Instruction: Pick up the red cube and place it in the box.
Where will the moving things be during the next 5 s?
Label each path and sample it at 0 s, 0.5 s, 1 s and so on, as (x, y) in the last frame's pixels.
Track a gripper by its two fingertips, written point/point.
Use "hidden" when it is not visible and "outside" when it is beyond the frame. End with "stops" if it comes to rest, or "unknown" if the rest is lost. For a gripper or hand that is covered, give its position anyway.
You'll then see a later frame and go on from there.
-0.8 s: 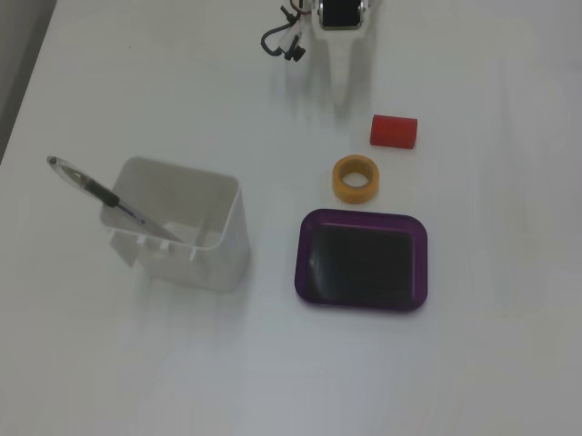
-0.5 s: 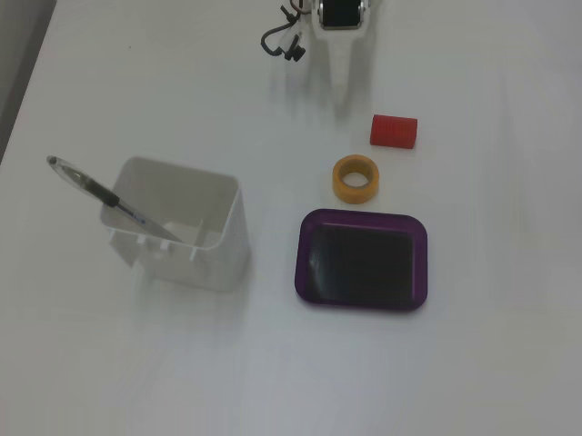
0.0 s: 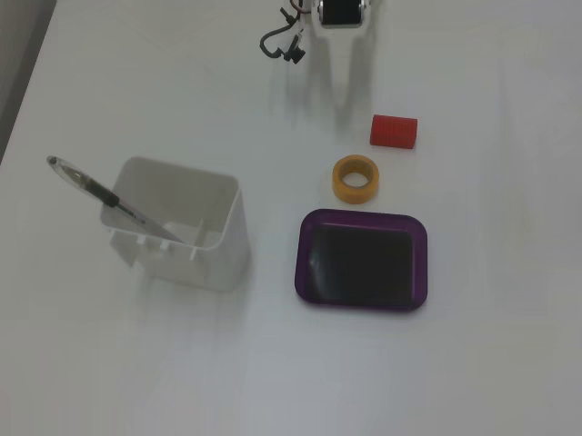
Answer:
red cube: (394, 132) (394, 132) (394, 132) (394, 132) (394, 122) (407, 116) (402, 170) (366, 225) (348, 243) (346, 247) (346, 249)
gripper: (341, 99)/(341, 101) (343, 71)/(342, 71) (418, 94)/(419, 121) (399, 101)/(398, 133) (398, 105)/(397, 119) (406, 111)/(406, 117) (386, 164)/(387, 169) (360, 232)/(359, 238) (345, 234)/(344, 240) (348, 219)/(344, 245) (352, 122)/(348, 141)

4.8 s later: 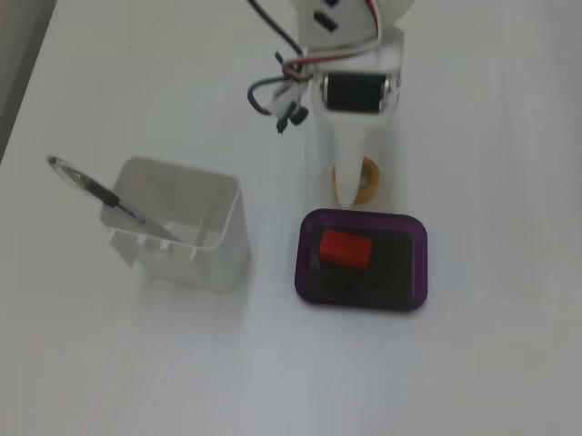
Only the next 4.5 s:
gripper: (354, 165)/(350, 191) (369, 31)/(368, 42) (355, 31)/(354, 47) (352, 77)/(350, 86) (351, 85)/(350, 94) (351, 86)/(351, 87) stops

